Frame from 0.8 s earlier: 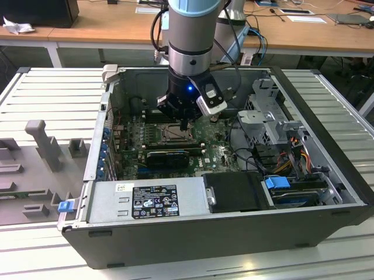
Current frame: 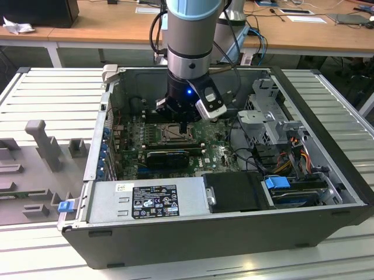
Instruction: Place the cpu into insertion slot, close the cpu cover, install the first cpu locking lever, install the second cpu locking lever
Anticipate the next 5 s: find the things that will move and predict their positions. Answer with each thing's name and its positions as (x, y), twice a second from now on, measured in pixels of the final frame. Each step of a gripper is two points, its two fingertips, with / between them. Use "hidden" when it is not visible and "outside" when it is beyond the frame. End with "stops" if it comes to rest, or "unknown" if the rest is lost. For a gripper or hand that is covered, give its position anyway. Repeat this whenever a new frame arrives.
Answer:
gripper: (184, 139)/(184, 139) (184, 139)/(184, 139) (183, 140)/(183, 140) (182, 142)/(182, 142) (180, 144)/(180, 144) (175, 144)/(174, 144) (170, 145)/(170, 145) (168, 148)/(168, 148) (166, 150)/(166, 150) (164, 151)/(163, 151) (162, 151)/(162, 151)

